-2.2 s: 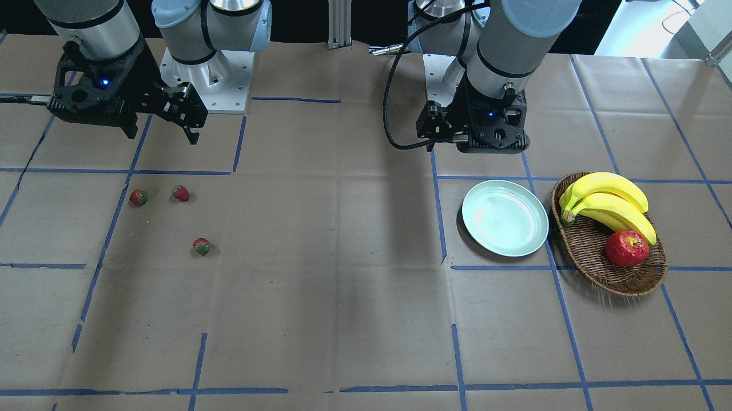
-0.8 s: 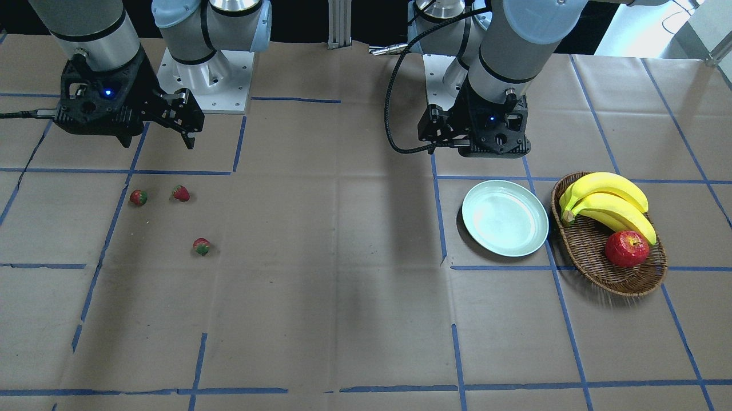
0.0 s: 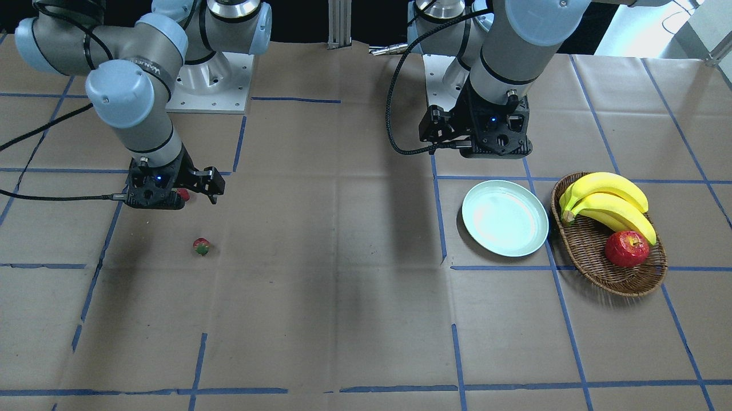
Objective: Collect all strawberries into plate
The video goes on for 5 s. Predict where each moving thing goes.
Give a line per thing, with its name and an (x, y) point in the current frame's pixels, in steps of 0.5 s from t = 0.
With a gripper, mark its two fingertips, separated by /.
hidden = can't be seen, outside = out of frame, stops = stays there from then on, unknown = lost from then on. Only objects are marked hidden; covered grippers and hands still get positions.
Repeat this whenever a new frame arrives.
red strawberry: (201, 245) (201, 245) (202, 246) (203, 247) (205, 248) hidden hidden hidden (336, 260) stops
robot's left gripper: (483, 155)/(434, 152) (483, 154)/(434, 151) (484, 152)/(435, 149) (483, 154)/(434, 151) (483, 154)/(435, 152) (483, 155)/(434, 152) (483, 155)/(434, 152) (483, 155)/(434, 152) (484, 155)/(435, 152) (482, 158)/(434, 155) (466, 196)/(423, 194)
robot's right gripper: (215, 204)/(172, 202) (222, 232)/(181, 231) (224, 244)/(185, 243) (214, 247)/(196, 247) (223, 249)/(208, 249) (309, 247)/(294, 246) (343, 254)/(329, 253) (349, 259)/(329, 257) (348, 250)/(303, 247) (276, 220)/(226, 218) (202, 173)/(154, 174)

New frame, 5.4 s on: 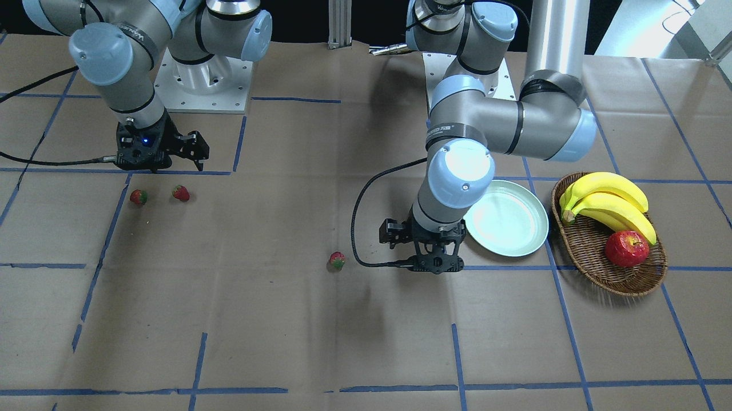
red strawberry: (181, 193) (181, 193) (183, 193) (185, 194) (185, 194) (176, 197) (167, 200) (218, 213) (265, 228) (308, 244) (338, 257)
robot's left gripper: (439, 245)/(396, 244) (388, 274)/(345, 268) (371, 272)/(330, 265) (364, 267)/(324, 260) (358, 267)/(325, 261) (346, 265)/(330, 263) (393, 255)/(379, 252) (483, 214)/(469, 212) (509, 217)/(496, 215) (516, 224)/(490, 219) (496, 230)/(461, 220)
robot's right gripper: (200, 169)/(158, 171) (209, 188)/(171, 191) (206, 194)/(167, 195) (202, 193)/(175, 193) (192, 198)/(178, 198) (180, 201)/(165, 201) (178, 201)/(162, 201) (225, 212)/(209, 212) (321, 233)/(305, 232) (346, 255)/(331, 254) (350, 257)/(322, 255)

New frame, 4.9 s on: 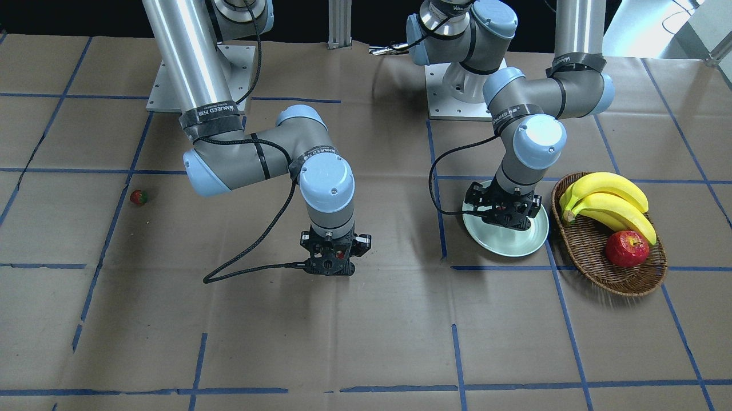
red strawberry: (339, 256) (338, 259) (337, 261) hidden hidden hidden hidden hidden hidden (503, 243) (503, 243)
robot's left gripper: (506, 228)/(469, 219) (481, 234)/(445, 224) (433, 233)/(395, 227) (370, 253)/(329, 251) (355, 264)/(315, 263) (347, 269)/(321, 268) (363, 270)/(348, 270) (455, 243)/(440, 241) (505, 225)/(491, 223) (520, 224)/(498, 221) (523, 226)/(485, 219)
robot's right gripper: (347, 258)/(329, 256) (335, 240)/(292, 237) (237, 212)/(191, 211) (160, 192)/(116, 193) (153, 190)/(111, 193) (162, 192)/(123, 195) (160, 194)/(132, 196) (151, 197)/(134, 199) (138, 202)/(121, 203) (215, 210)/(198, 210) (312, 226)/(296, 225)

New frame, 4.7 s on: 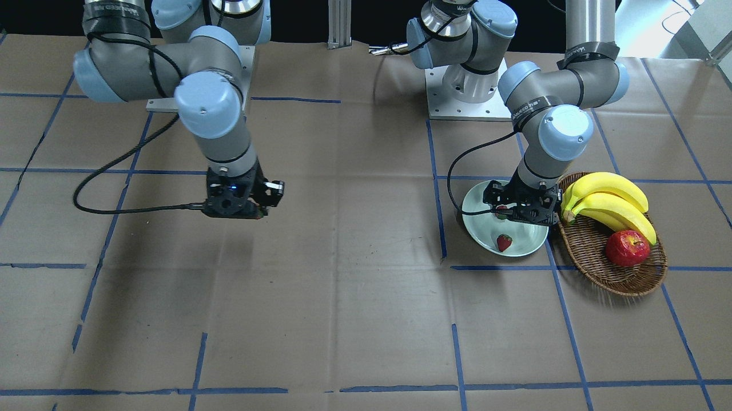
robot's left gripper: (526, 225)/(493, 219) (513, 230)/(476, 222) (493, 238)/(453, 230) (476, 237)/(437, 232) (446, 246)/(404, 241) (385, 263)/(343, 265) (361, 271)/(321, 275) (358, 266)/(320, 270) (353, 264)/(327, 267) (367, 265)/(351, 266) (458, 242)/(441, 240)
robot's right gripper: (262, 212)/(245, 211) (335, 241)/(319, 239) (350, 251)/(334, 250) (349, 247)/(307, 244) (290, 211)/(242, 208) (217, 154)/(163, 151) (205, 135)/(150, 134) (204, 131)/(149, 131) (202, 130)/(147, 129) stops

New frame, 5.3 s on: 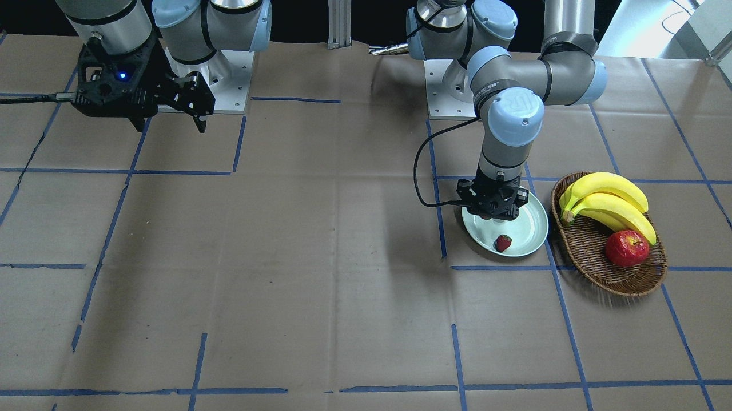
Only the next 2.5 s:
robot's left gripper: (489, 224)/(473, 221) (503, 218)/(479, 214) (486, 225)/(448, 217) (459, 199)/(415, 192) (472, 137)/(421, 134) (479, 110)/(428, 109)

